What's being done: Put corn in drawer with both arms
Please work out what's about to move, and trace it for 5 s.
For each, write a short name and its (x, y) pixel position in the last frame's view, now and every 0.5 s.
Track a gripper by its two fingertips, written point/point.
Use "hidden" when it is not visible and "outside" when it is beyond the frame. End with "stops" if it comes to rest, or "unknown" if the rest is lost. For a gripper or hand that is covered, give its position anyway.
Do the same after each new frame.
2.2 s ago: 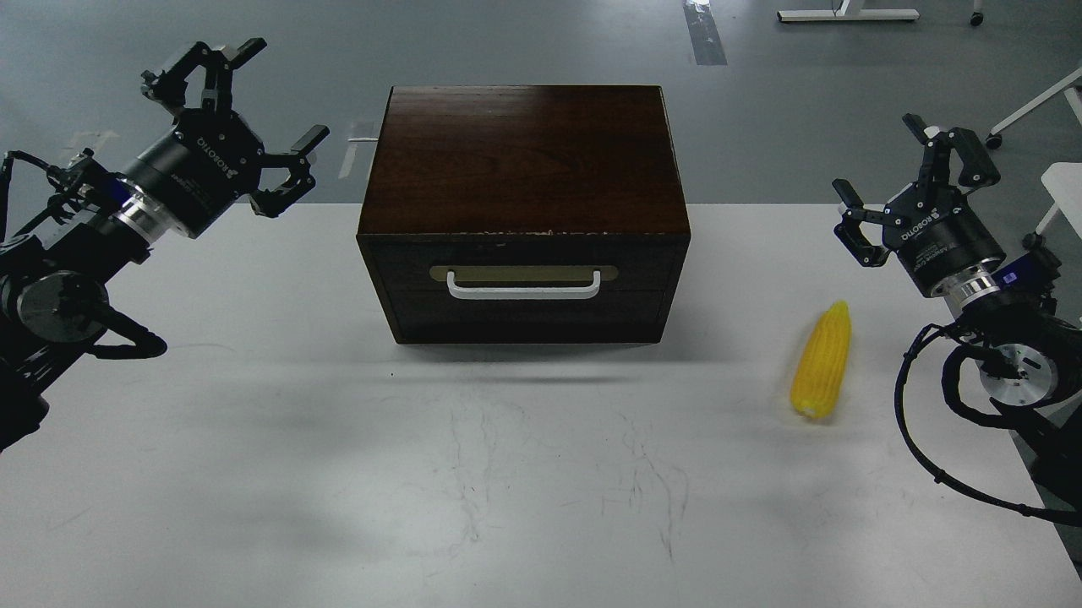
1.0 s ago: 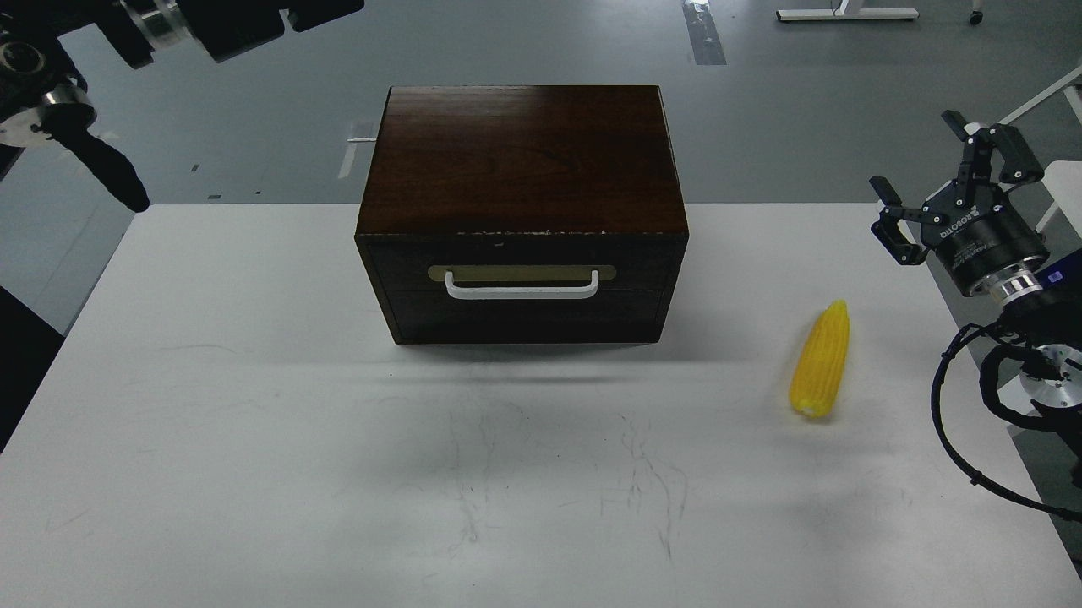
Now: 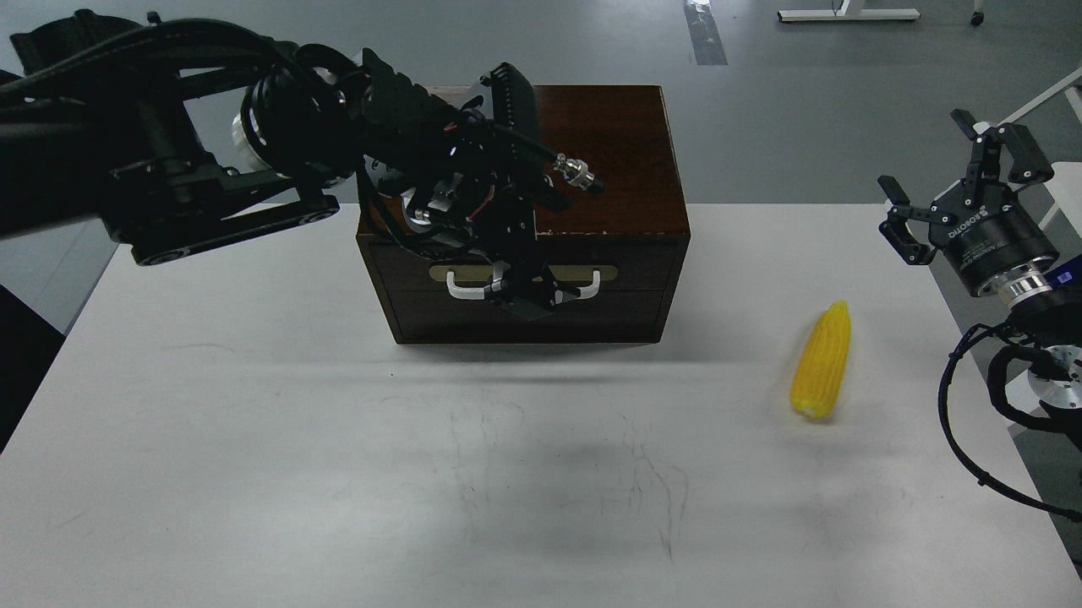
dark wooden drawer with white handle: (524, 270) (524, 270) (524, 270) (524, 270) (524, 270) (524, 270) (524, 271) (524, 276) (523, 283) (522, 290) (524, 299)
robot's left gripper: (568, 290)/(559, 209) (531, 321)/(529, 243) (526, 339)/(528, 261) (510, 345)/(513, 269) (514, 348)/(518, 272) (513, 356)/(519, 281) (520, 368)/(526, 293) (516, 384)/(526, 309) (511, 411)/(525, 334) (495, 428)/(512, 349) (495, 458)/(515, 377)
robot's right gripper: (961, 116)/(891, 177) (963, 116)/(893, 177) (964, 119)/(893, 179) (964, 120)/(893, 181) (963, 125)/(893, 185) (962, 127)/(893, 187) (964, 127)/(894, 187) (972, 125)/(902, 185) stops

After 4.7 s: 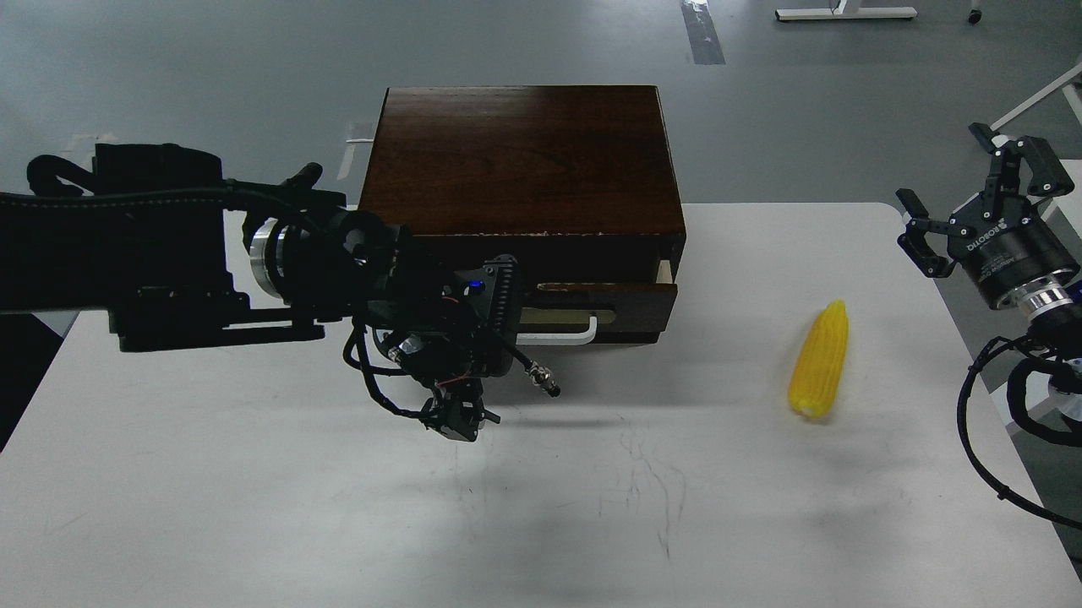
robot's left gripper: (492, 433)/(508, 354) (495, 469)/(517, 387) (497, 470)/(520, 388) (498, 452)/(521, 370) (508, 422)/(533, 338) (586, 311)/(565, 219) outside/(396, 23) (225, 6)/(275, 91) (225, 49)/(287, 124) (224, 43)/(288, 119) (235, 47)/(297, 123)
robot's right gripper: (979, 130)/(909, 190) (979, 129)/(908, 190) (978, 129)/(908, 189) (978, 131)/(907, 191) (977, 134)/(907, 193) (990, 136)/(919, 196) (992, 142)/(922, 202) (988, 154)/(930, 219) (910, 251)/(922, 302) (860, 319)/(902, 347) (834, 338)/(883, 360)

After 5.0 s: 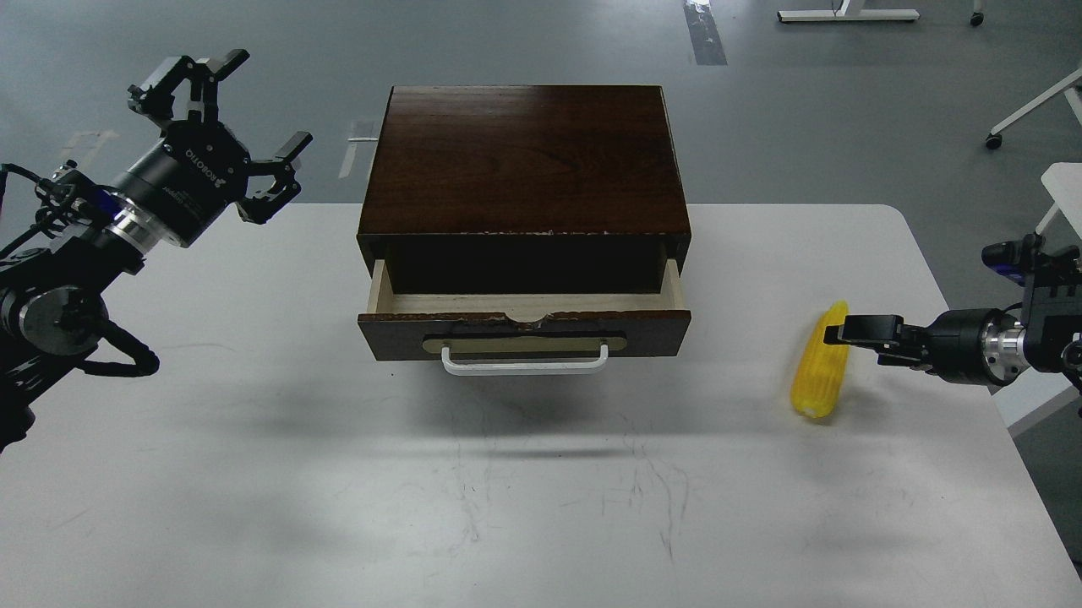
yellow corn cob: (822, 361) (822, 361) (817, 358) (805, 277) (764, 171) (656, 202) (549, 236) (510, 251) (534, 256) (549, 263) (548, 266)
robot's left gripper: (235, 47)/(298, 123) (237, 46)/(300, 122) (232, 46)/(295, 121) (232, 51)/(294, 126) (225, 43)/(290, 119) (208, 33)/(275, 110) (189, 29)/(258, 107) stops
robot's right gripper: (833, 337)/(883, 359) (811, 345)/(858, 363) (809, 357)/(829, 364) (818, 358)/(818, 358) (770, 181)/(770, 181) (602, 177)/(602, 177) (519, 241)/(519, 241) (547, 259)/(547, 259) (570, 267)/(569, 255) (581, 285)/(580, 255) (581, 290)/(580, 254)

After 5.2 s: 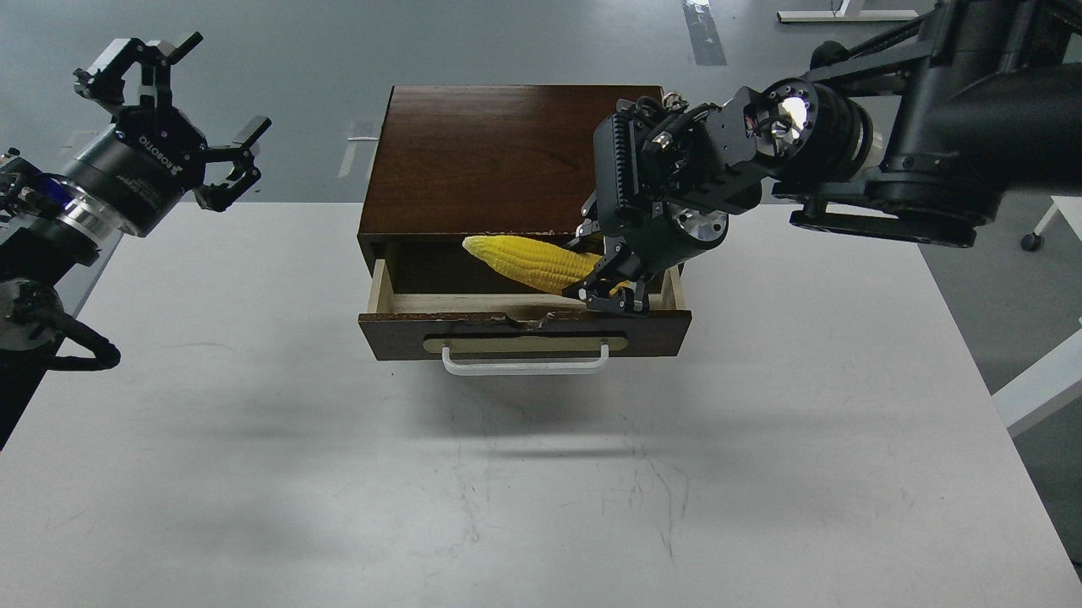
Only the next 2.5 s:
yellow corn cob: (548, 267) (544, 275) (539, 286) (536, 292) stops
robot's right gripper: (580, 292)/(580, 255) (580, 295)/(579, 251) (581, 301)/(580, 244) (548, 260)/(556, 189) outside (860, 27)/(825, 102)

